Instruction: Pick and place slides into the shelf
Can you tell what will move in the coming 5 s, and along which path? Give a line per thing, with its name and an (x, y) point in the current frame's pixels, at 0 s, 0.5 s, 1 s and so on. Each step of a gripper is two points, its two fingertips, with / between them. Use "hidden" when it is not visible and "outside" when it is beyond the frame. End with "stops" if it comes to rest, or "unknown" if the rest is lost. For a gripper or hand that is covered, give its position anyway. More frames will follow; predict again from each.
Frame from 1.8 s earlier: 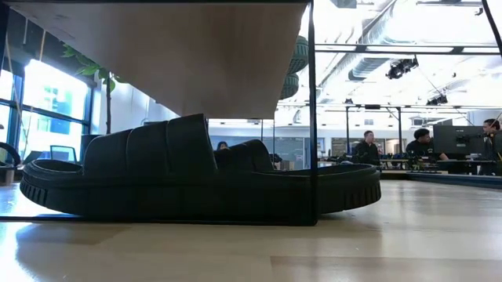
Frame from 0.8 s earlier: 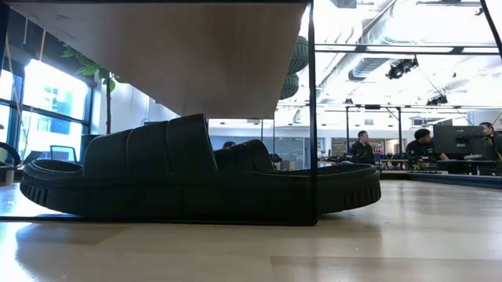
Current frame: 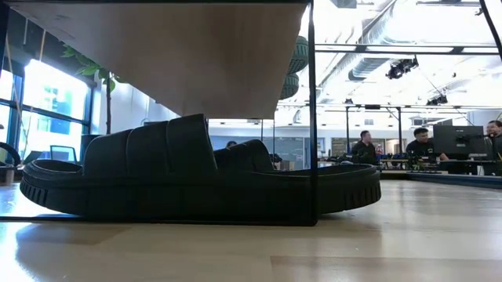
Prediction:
black slide sandal: hidden hidden hidden hidden (443, 90) (428, 116) (412, 124) (404, 130) (416, 159) (420, 167) (417, 173)
robot's right gripper: outside outside outside outside (409, 92)/(409, 92) (389, 124)/(389, 124) (373, 137)/(373, 137) (360, 145)/(360, 145) (372, 157)/(371, 158) (376, 159)/(373, 161) (381, 152)/(379, 154)

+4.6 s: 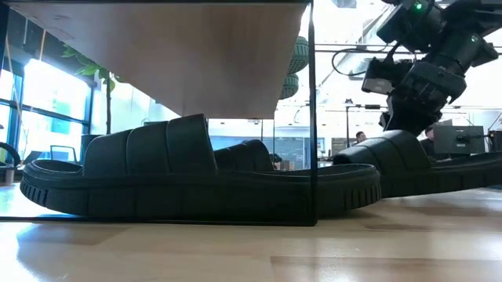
black slide sandal: (420, 168) (416, 175) (416, 175) (416, 175) (416, 175) (416, 175) (405, 175) (357, 174) (329, 174) (307, 173) (291, 171)
black slide sandal: (196, 179) (196, 179) (196, 179) (196, 179) (196, 179) (196, 179) (196, 179) (196, 179) (193, 179) (185, 180) (181, 180)
black slide sandal: (256, 166) (256, 166) (256, 166) (256, 166) (256, 166) (256, 166) (255, 166) (250, 166) (238, 166) stops
robot's right gripper: (376, 156)/(374, 158) (384, 152)/(382, 154) (419, 126)/(420, 130) (469, 125)/(469, 125) (495, 159)/(495, 159) (477, 168)/(477, 168) (479, 183)/(479, 183) (447, 189)/(447, 189) (426, 190)/(426, 190) (399, 194)/(399, 194) (396, 194)/(396, 194)

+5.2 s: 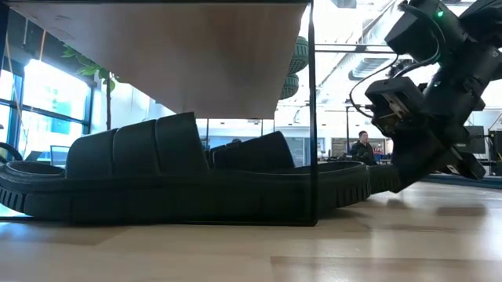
black slide sandal: (286, 170) (280, 167) (272, 166) (251, 170) (224, 171) stops
robot's left gripper: outside outside outside (0, 77)/outside outside outside outside outside outside (17, 132)/(16, 132) outside
robot's right gripper: (389, 190)/(389, 190) (375, 183)/(375, 183) (372, 178)/(372, 178) (364, 194)/(364, 194) (340, 190)/(340, 190) (362, 181)/(362, 181) (404, 161)/(404, 161) (407, 179)/(407, 179) (405, 176)/(405, 176) (400, 184)/(400, 184) (410, 196)/(410, 196)

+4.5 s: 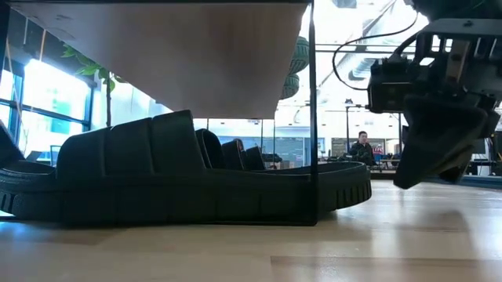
robot's left gripper: (17, 132)/(16, 132) outside (19, 174)/(19, 174) (78, 198)/(78, 198) (80, 199)/(80, 199) outside outside outside outside outside outside
robot's right gripper: (400, 184)/(400, 184) (410, 196)/(410, 196) (414, 188)/(414, 188) (415, 186)/(415, 186) (412, 164)/(412, 164) (384, 174)/(384, 174) (379, 187)/(379, 187) (368, 189)/(368, 189) (383, 173)/(383, 173) (357, 142)/(357, 142) (356, 148)/(356, 148)

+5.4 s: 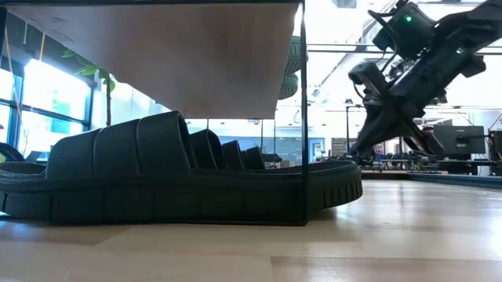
black slide sandal: (256, 165) (256, 165) (256, 165) (256, 165) (256, 165) (256, 165) (252, 165) (237, 165) (234, 165) (230, 165) (229, 165)
robot's right gripper: (355, 150)/(355, 150) (335, 167)/(335, 167) (321, 173)/(321, 173) (326, 181)/(326, 181) (356, 155)/(356, 155) (338, 171)/(338, 171) (325, 171)/(325, 171) (312, 176)/(312, 176) (307, 179)/(307, 179) (329, 173)/(329, 173) (348, 157)/(348, 157)

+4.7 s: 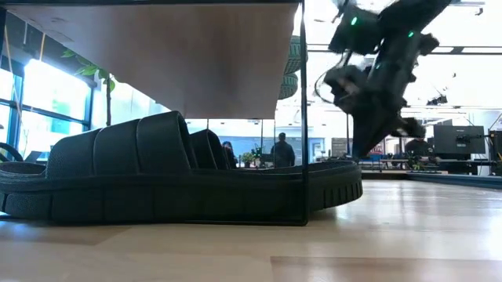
black slide sandal: (225, 171) (219, 171) (213, 171) (206, 171) stops
robot's right gripper: (355, 158)/(355, 158) (347, 168)/(347, 168) (330, 178)/(330, 178) (322, 173)/(322, 173) (336, 183)/(336, 183) (395, 158)/(395, 158) (412, 92)/(412, 92) outside outside outside outside

